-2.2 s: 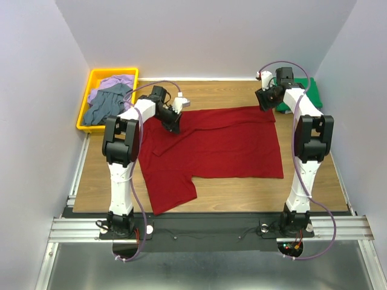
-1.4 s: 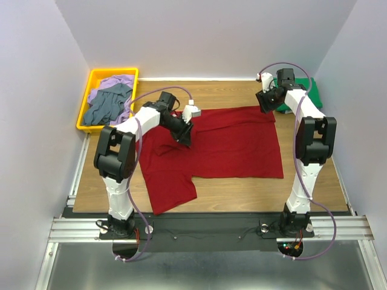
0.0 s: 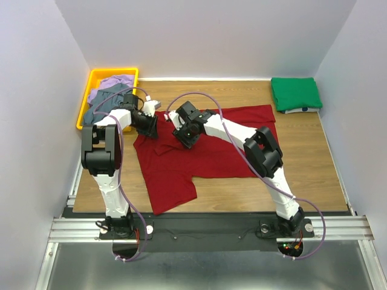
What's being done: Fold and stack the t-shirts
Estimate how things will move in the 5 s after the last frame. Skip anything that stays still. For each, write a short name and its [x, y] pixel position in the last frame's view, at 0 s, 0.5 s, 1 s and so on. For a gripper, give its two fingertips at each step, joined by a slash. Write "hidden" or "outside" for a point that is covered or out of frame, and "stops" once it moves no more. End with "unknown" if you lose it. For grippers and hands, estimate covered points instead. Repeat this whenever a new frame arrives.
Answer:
red t-shirt: [204, 150] [204, 150] [204, 150] [204, 150] [203, 146] [203, 142] stops
robot's left gripper: [155, 136]/[158, 137] [155, 135]/[157, 136] [154, 135]/[156, 137] [158, 116]/[161, 117] [149, 115]/[151, 115] [146, 109]/[146, 109] [144, 109]/[146, 110] [144, 97]/[151, 103] [146, 163]/[148, 170] [145, 161]/[147, 168] [145, 161]/[147, 167]
robot's right gripper: [185, 147]/[189, 143] [196, 147]/[196, 147] [205, 151]/[210, 144] [252, 121]/[257, 119] [258, 118]/[263, 116] [259, 113]/[263, 112] [257, 115]/[265, 112] [264, 112]/[277, 100] [272, 169]/[276, 161] [276, 173]/[279, 166] [276, 167]/[279, 160]

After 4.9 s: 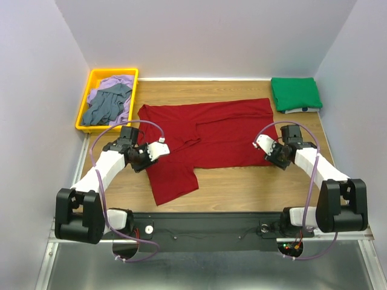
red t-shirt: [203, 141] [203, 141] [203, 141] [203, 142] [202, 145] [203, 139] [203, 133] [203, 131] stops
robot's left gripper: [145, 161]/[147, 167] [145, 161]/[148, 168] [152, 165]/[154, 174] [153, 172]/[153, 172] [146, 176]/[146, 176] [144, 156]/[144, 156] [146, 136]/[146, 136] [146, 131]/[146, 131] [147, 127]/[148, 131] [144, 133]/[147, 137] [140, 156]/[144, 158]
robot's right gripper: [277, 165]/[280, 158] [277, 166]/[277, 165] [277, 165]/[277, 165] [278, 165]/[278, 165] [281, 168]/[281, 168] [280, 149]/[280, 149] [275, 132]/[275, 132] [273, 123]/[273, 123] [270, 129]/[274, 121] [267, 125]/[271, 122] [209, 149]/[215, 146]

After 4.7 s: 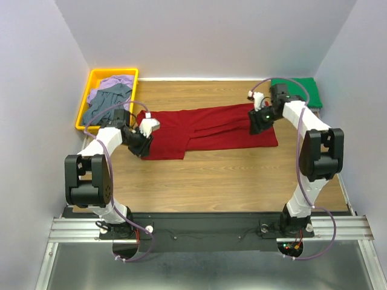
robot's left gripper: [146, 151]/[149, 154] [139, 160]/[143, 161] [141, 157]/[146, 159] [144, 157]/[145, 158] [146, 149]/[146, 149] [145, 121]/[145, 121] [147, 116]/[147, 116] [149, 111]/[149, 111] [151, 122]/[151, 122] [150, 138]/[150, 138] [146, 132]/[150, 132]
robot's right gripper: [250, 134]/[255, 131] [188, 156]/[195, 153] [179, 155]/[187, 154] [178, 158]/[180, 158] [176, 152]/[176, 152] [179, 122]/[179, 122] [181, 126]/[181, 126] [185, 120]/[185, 120] [184, 125]/[184, 125] [187, 129]/[188, 129] [194, 116]/[200, 116]

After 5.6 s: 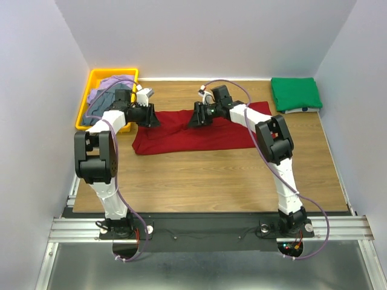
red t-shirt: [205, 129] [205, 129] [205, 129] [205, 129] [205, 129] [205, 129] [205, 129] [207, 133] [208, 140] [208, 140] [211, 147]
robot's left gripper: [156, 123]/[160, 124] [157, 126]/[161, 126] [157, 126]/[161, 126] [156, 127]/[160, 127] [155, 126]/[159, 126] [160, 117]/[164, 118] [160, 130]/[163, 130] [157, 130]/[160, 130] [165, 104]/[168, 105] [163, 103]/[167, 103] [174, 119]/[177, 120]
robot's right gripper: [188, 126]/[193, 126] [183, 127]/[187, 127] [184, 126]/[184, 126] [183, 124]/[183, 124] [187, 123]/[192, 126] [221, 107]/[224, 107] [244, 118]/[248, 118] [246, 133]/[248, 132] [239, 151]/[241, 151] [237, 144]/[238, 144] [234, 167]/[234, 167]

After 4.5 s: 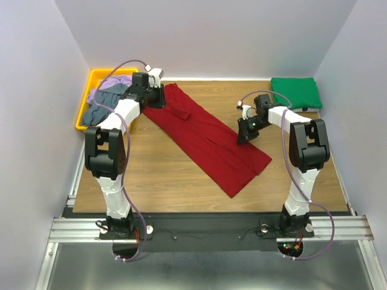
red t-shirt: [208, 140] [211, 147] [211, 147] [210, 147] [210, 147] [209, 143] [207, 138] [206, 135] stops
robot's left gripper: [163, 103]/[167, 104] [174, 119]/[177, 120] [194, 105]/[197, 106] [191, 104]/[194, 105] [194, 116]/[197, 116] [198, 109]/[200, 109] [195, 105]/[199, 106] [178, 101]/[185, 108] [174, 172]/[174, 182] [180, 175]/[179, 186] [185, 178]/[183, 188]
robot's right gripper: [237, 144]/[238, 144] [234, 167]/[234, 167] [227, 170]/[230, 169] [224, 157]/[226, 157] [220, 159]/[221, 160] [216, 154]/[218, 154] [216, 147]/[218, 148] [228, 147]/[232, 142] [236, 190]/[235, 183] [235, 194]/[234, 184] [230, 185]/[230, 184]

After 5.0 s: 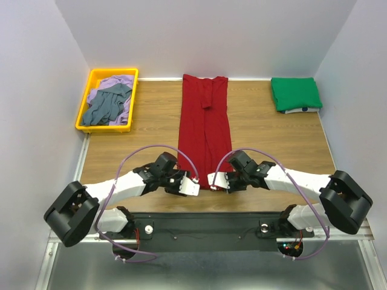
red t-shirt: [206, 135] [205, 135] [204, 140] [204, 136] [204, 130] [203, 125] [203, 122] stops
robot's left gripper: [185, 178]/[183, 188] [183, 181]/[183, 181] [189, 193]/[189, 193] [186, 166]/[186, 166] [185, 143]/[185, 143] [183, 130]/[183, 130] [183, 124]/[183, 125] [172, 111]/[175, 117] [182, 117]/[185, 119] [183, 118]/[185, 118] [174, 123]/[178, 131]
robot's right gripper: [230, 185]/[230, 184] [233, 186]/[233, 186] [231, 185]/[231, 185] [232, 160]/[232, 160] [228, 143]/[228, 143] [224, 132]/[224, 132] [224, 124]/[224, 122] [225, 119]/[229, 109] [214, 120]/[216, 118] [217, 121]/[220, 121] [226, 132]/[231, 123]

